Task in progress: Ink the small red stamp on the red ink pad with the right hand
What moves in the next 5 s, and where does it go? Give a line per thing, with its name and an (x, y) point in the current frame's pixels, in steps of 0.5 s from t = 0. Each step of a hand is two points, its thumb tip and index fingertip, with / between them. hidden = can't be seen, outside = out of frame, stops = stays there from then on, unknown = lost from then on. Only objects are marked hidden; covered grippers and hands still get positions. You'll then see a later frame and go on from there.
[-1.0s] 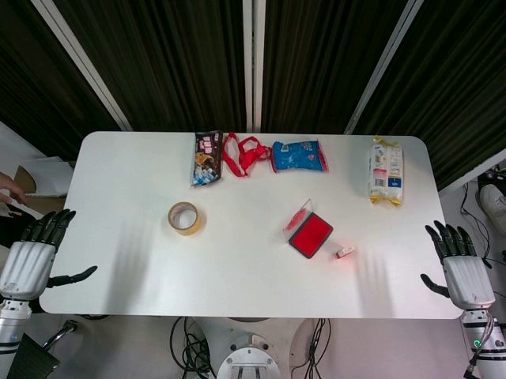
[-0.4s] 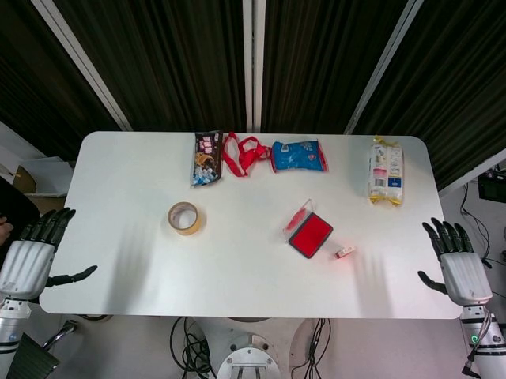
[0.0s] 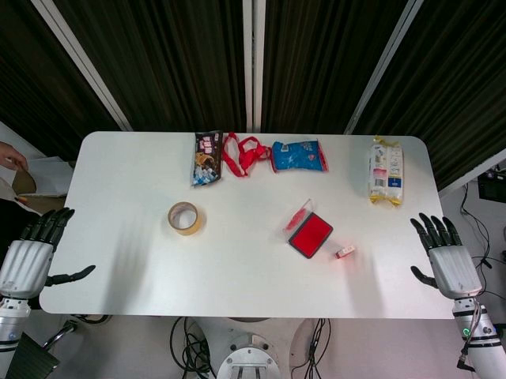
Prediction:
small red and white stamp: (345, 252) (345, 252) (345, 252) (345, 252) (345, 252) (345, 250) (342, 246) (329, 240) (317, 237) stops
right robot hand: (411, 267)/(410, 219) (384, 264)/(371, 220) (353, 262)/(336, 229) (349, 257)/(338, 235) (344, 254)/(337, 240) (344, 253)/(339, 242) (340, 250)/(337, 240) (327, 244)/(322, 234) (317, 242)/(311, 232) (314, 240)/(308, 230) (316, 238)/(309, 228)
human hand: (16, 168)/(28, 171) (5, 236)/(20, 238) outside (6, 223)/(13, 220) (13, 187)/(22, 187) (10, 194)/(21, 195) (7, 178)/(15, 177) (11, 179)/(19, 178) (8, 194)/(17, 194) (7, 184)/(15, 183) (8, 178)/(16, 176)

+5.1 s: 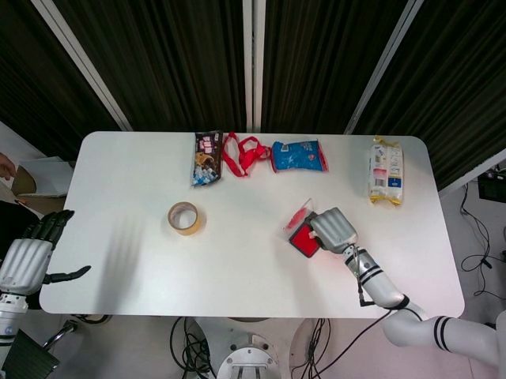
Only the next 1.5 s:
small red and white stamp: (318, 233) (342, 249) stops
right robot hand: (316, 238)/(310, 227) (341, 253)/(336, 244) stops
human hand: (8, 178)/(16, 175) (13, 201)/(26, 203) (13, 193)/(22, 194) (14, 191)/(21, 190)

